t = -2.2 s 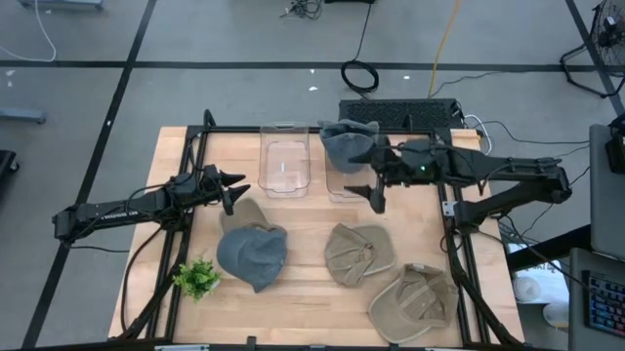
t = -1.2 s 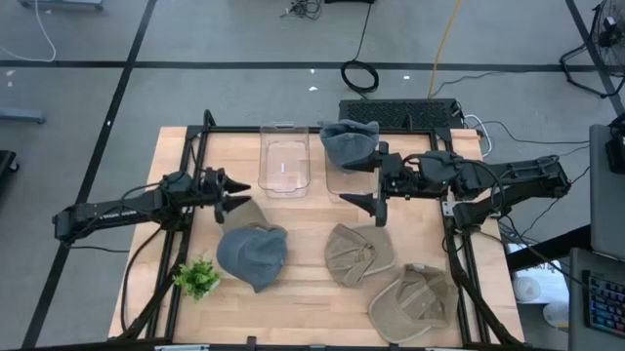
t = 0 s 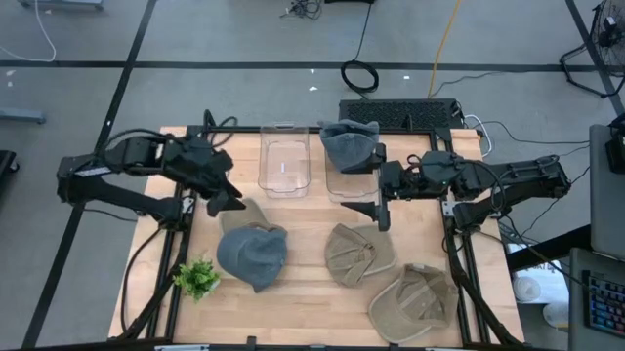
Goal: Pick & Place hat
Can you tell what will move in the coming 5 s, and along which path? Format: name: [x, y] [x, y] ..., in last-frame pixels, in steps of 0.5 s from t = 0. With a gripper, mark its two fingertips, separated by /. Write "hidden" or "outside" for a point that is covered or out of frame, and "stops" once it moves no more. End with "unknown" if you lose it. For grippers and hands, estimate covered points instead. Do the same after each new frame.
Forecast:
blue-gray baseball cap: [252, 257] [252, 257] [252, 257] [252, 257] [252, 257] [252, 257] [252, 258] [251, 259] [250, 258] [258, 252] [270, 231]
robot's left gripper: [243, 197]/[247, 208] [254, 223]/[263, 231] [266, 238]/[279, 243] [267, 252]/[282, 256] [274, 258]/[290, 263] [261, 250]/[276, 256] [270, 255]/[285, 261] [266, 258]/[280, 265] [271, 256]/[272, 257] [274, 246]/[275, 246] [275, 225]/[275, 225]
robot's right gripper: [341, 203]/[341, 173] [345, 179]/[352, 151] [353, 166]/[363, 137] [353, 167]/[362, 138] [353, 167]/[362, 138] [353, 180]/[358, 148] [354, 179]/[359, 147] [360, 176]/[366, 143] [366, 172]/[373, 139] stops

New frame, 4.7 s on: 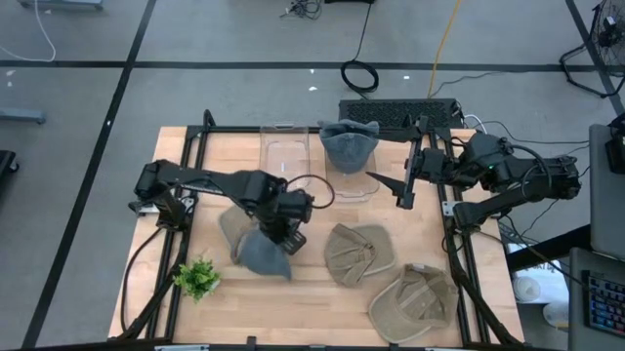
blue-gray baseball cap: [264, 249] [273, 219] [279, 178] [299, 159] [315, 159] [329, 165] [335, 169] [344, 174] [366, 184] [380, 191] [368, 184]
robot's left gripper: [277, 241]/[278, 241] [276, 208]/[276, 208] [270, 165]/[270, 165] [289, 145]/[289, 145] [307, 142]/[307, 142] [324, 151]/[324, 151] [328, 160]/[328, 160] [327, 161]/[329, 163] [306, 170]/[309, 179] [291, 174]/[294, 182] [283, 166]/[287, 174]
robot's right gripper: [366, 172]/[373, 139] [368, 167]/[371, 142] [354, 167]/[356, 152] [332, 160]/[336, 152] [332, 157]/[335, 152] [330, 167]/[335, 161] [331, 166]/[334, 163] [335, 165]/[335, 165] [368, 170]/[368, 170] [388, 189]/[388, 189] [385, 204]/[385, 204]

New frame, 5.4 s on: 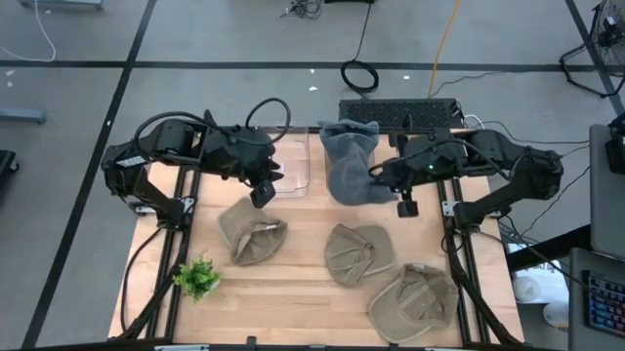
blue-gray baseball cap: [357, 179] [351, 173] [346, 168] [346, 166] stops
robot's right gripper: [373, 182]/[373, 182] [364, 161]/[364, 161] [364, 149]/[364, 149] [363, 150]/[363, 150] [356, 156]/[356, 156] [347, 156]/[347, 152] [349, 159]/[349, 145] [342, 146]/[342, 146] [347, 159]/[347, 159] [348, 147]/[348, 147] [353, 172]/[353, 172]

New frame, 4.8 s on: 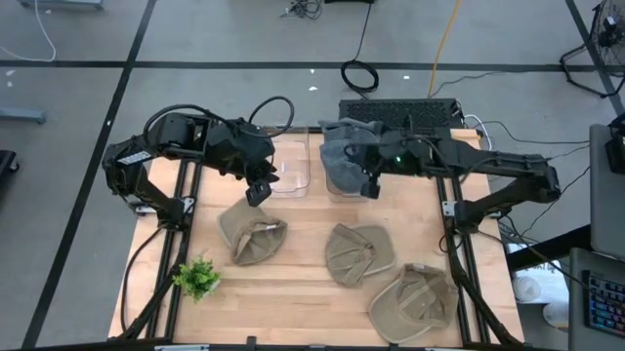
tan baseball cap: [414, 302] [414, 302] [414, 302] [414, 302] [414, 302] [414, 302] [414, 303] [413, 305] [411, 308] [395, 291] [364, 257]
robot's right gripper: [350, 160]/[350, 160] [355, 191]/[355, 191] [369, 235]/[368, 226] [379, 258]/[373, 241] [384, 274]/[378, 257] [392, 294]/[385, 279] [391, 296]/[385, 281] [392, 301]/[387, 289] [387, 293]/[387, 292] [387, 276]/[387, 276] [357, 233]/[357, 233]

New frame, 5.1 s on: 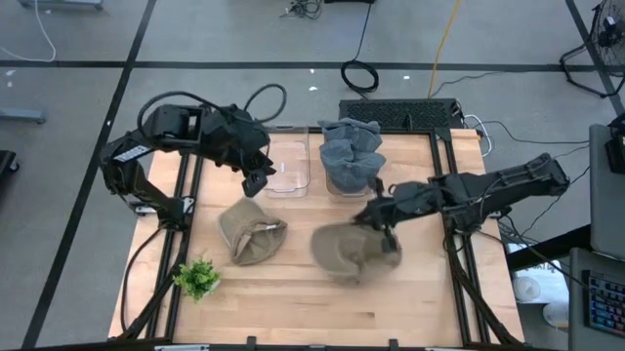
tan baseball cap: [355, 249] [328, 191] [322, 176] [319, 171] [317, 166] [316, 163] [309, 156] [317, 136] [318, 114] [324, 107] [328, 119]
robot's left gripper: [273, 164]/[276, 171] [270, 155]/[274, 162] [279, 153]/[282, 159] [281, 166]/[281, 171] [284, 162]/[285, 167] [287, 149]/[289, 151] [282, 137]/[282, 137] [281, 126]/[281, 126] [278, 104]/[278, 105] [287, 109]/[287, 109] [296, 127]/[296, 128]
robot's right gripper: [351, 223]/[351, 223] [340, 165]/[340, 165] [341, 141]/[341, 141] [333, 140]/[333, 140] [334, 143]/[334, 143] [332, 144]/[332, 144] [337, 146]/[341, 138] [331, 166]/[332, 161] [341, 159]/[332, 162] [333, 151]/[322, 154] [335, 149]/[324, 151]

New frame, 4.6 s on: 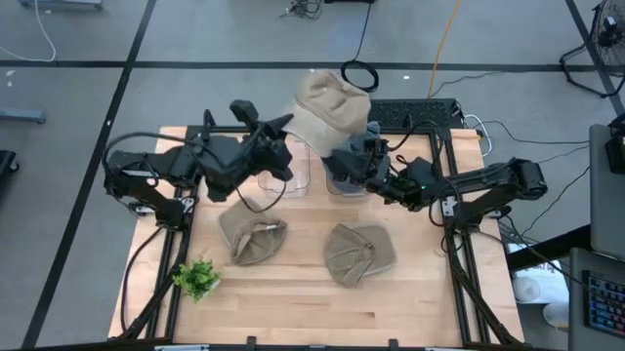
tan baseball cap: [327, 110] [328, 121] [338, 131] [350, 141] [358, 157] [340, 196] [326, 220] [309, 227] [306, 225] [305, 220] [307, 209]
robot's left gripper: [292, 114]/[292, 115] [296, 128]/[296, 128] [296, 133]/[301, 141] [290, 141]/[306, 167] [292, 163]/[303, 193] [294, 169]/[302, 198] [297, 170]/[302, 199] [298, 175]/[300, 203] [296, 181]/[297, 203] [298, 196]/[298, 197] [284, 179]/[283, 181]
robot's right gripper: [332, 151]/[321, 154] [332, 151]/[325, 152] [334, 164]/[334, 164] [345, 185]/[345, 185] [355, 196]/[355, 196] [351, 225]/[351, 225] [342, 248]/[342, 248] [324, 255]/[324, 255] [317, 251]/[317, 251] [318, 251]/[318, 251] [325, 245]/[322, 239]

